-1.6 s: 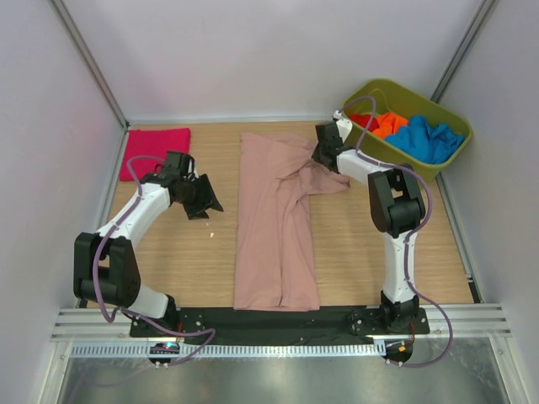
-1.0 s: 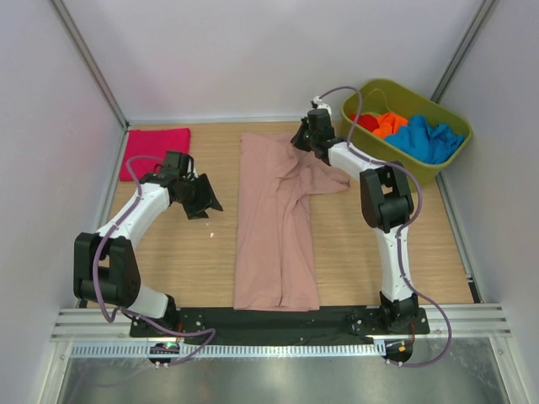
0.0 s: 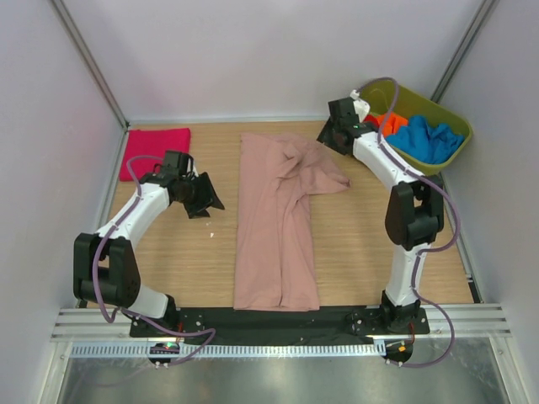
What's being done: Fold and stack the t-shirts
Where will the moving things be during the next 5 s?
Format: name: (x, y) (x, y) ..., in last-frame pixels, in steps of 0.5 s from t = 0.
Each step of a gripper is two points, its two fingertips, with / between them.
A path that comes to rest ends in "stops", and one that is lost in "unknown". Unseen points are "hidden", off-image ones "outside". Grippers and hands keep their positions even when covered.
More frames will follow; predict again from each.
robot's left gripper: (211, 214)/(223, 207) (211, 214)/(224, 207) (212, 214)/(224, 207) (212, 213)/(224, 206) (212, 213)/(224, 206) (212, 213)/(224, 206) (226, 199)/(237, 192) (263, 159)/(271, 154) (269, 166)/(278, 162) (255, 177)/(264, 171) (252, 181)/(262, 175)
robot's right gripper: (323, 141)/(336, 148) (331, 168)/(341, 175) (332, 168)/(341, 175) (337, 177)/(339, 179) (315, 164)/(315, 164) (280, 140)/(280, 140) (274, 142)/(286, 145) (293, 136)/(304, 138) (289, 148)/(297, 147) (333, 163)/(335, 163) (334, 157)/(342, 159)

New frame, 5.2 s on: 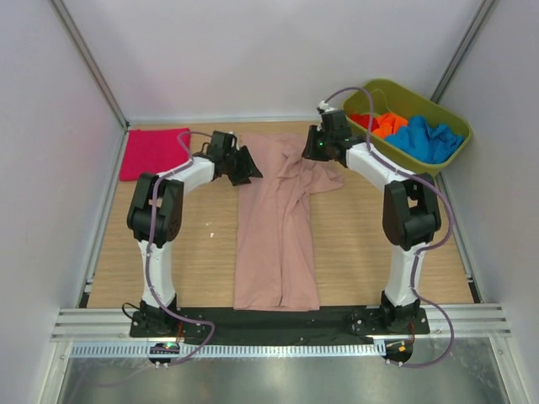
robot's right gripper: (303, 155)/(309, 156) (309, 176)/(315, 176) (328, 183)/(328, 183) (314, 164)/(317, 165) (297, 168)/(303, 169) (294, 171)/(301, 173) (298, 171)/(299, 171) (302, 167)/(302, 167) (311, 183)/(311, 183) (319, 178)/(327, 180) (328, 168)/(339, 172)

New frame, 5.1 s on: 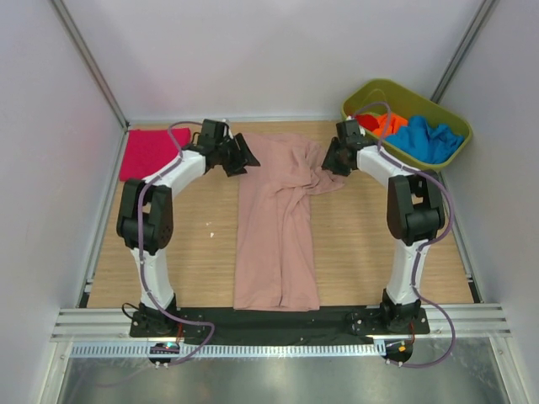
robot's left gripper: (248, 171)/(259, 164) (244, 174)/(256, 168) (243, 177)/(255, 171) (243, 181)/(255, 175) (242, 183)/(254, 177) (242, 184)/(254, 178) (241, 185)/(253, 178) (241, 184)/(253, 178) (240, 181)/(253, 174) (239, 175)/(251, 169) (237, 173)/(250, 167)
robot's right gripper: (324, 168)/(334, 172) (318, 168)/(328, 170) (329, 178)/(329, 178) (337, 172)/(337, 172) (337, 186)/(345, 189) (336, 165)/(347, 170) (335, 164)/(344, 167) (337, 169)/(344, 170) (340, 169)/(349, 172) (340, 166)/(346, 169) (341, 165)/(346, 168)

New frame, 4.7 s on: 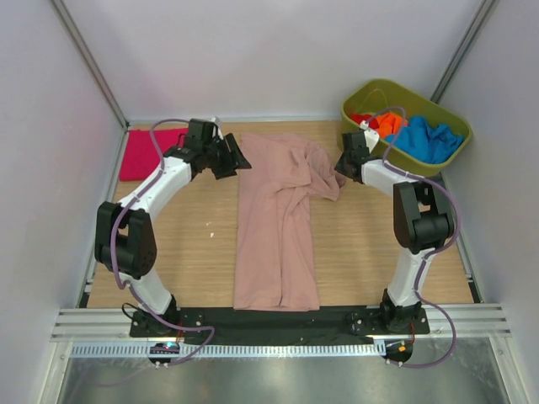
robot's right gripper: (341, 168)/(344, 170) (341, 168)/(347, 172) (340, 174)/(347, 178) (342, 174)/(342, 174) (310, 144)/(310, 144) (270, 151)/(276, 154) (295, 143)/(310, 147) (307, 169)/(322, 174) (307, 175)/(315, 178) (299, 172)/(308, 174) (288, 187)/(301, 185)

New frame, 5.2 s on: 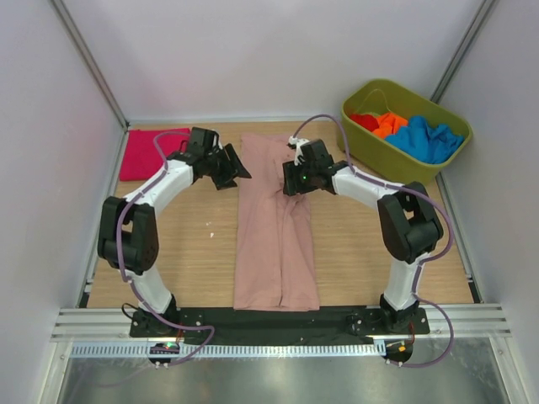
robot's left gripper: (238, 184)/(250, 176) (249, 185)/(259, 178) (269, 187)/(278, 181) (276, 195)/(285, 188) (280, 192)/(287, 187) (286, 186)/(286, 186) (281, 185)/(281, 185) (272, 182)/(272, 182) (263, 190)/(263, 190) (233, 198)/(245, 192) (220, 261)/(235, 255)
robot's right gripper: (285, 191)/(298, 188) (289, 177)/(297, 175) (276, 156)/(287, 153) (275, 161)/(284, 157) (274, 163)/(282, 158) (277, 159)/(277, 159) (274, 146)/(274, 146) (259, 142)/(259, 142) (255, 147)/(256, 147) (274, 150)/(290, 149) (312, 249)/(328, 252)

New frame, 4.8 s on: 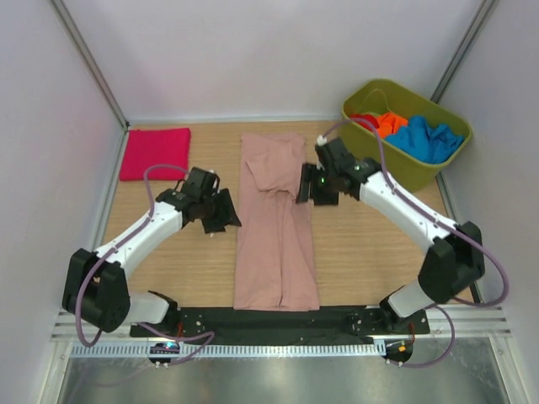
dusty pink t-shirt: (275, 222) (275, 222) (275, 222) (275, 222) (276, 223) (277, 224) (276, 218) (276, 200) (276, 191) stops
robot's left gripper: (226, 229)/(240, 224) (223, 277)/(238, 271) (225, 291)/(239, 285) (232, 295)/(243, 291) (238, 299)/(238, 299) (241, 300)/(241, 300) (251, 283)/(251, 283) (250, 224)/(250, 224) (249, 200)/(249, 200) (247, 187)/(247, 187) (240, 174)/(244, 171)
robot's right gripper: (297, 201)/(314, 204) (316, 277)/(331, 280) (308, 297)/(323, 299) (309, 303)/(317, 304) (316, 304)/(317, 304) (323, 305)/(323, 305) (314, 283)/(314, 283) (313, 222)/(314, 222) (307, 193)/(307, 193) (311, 182)/(311, 182) (301, 165)/(309, 166)

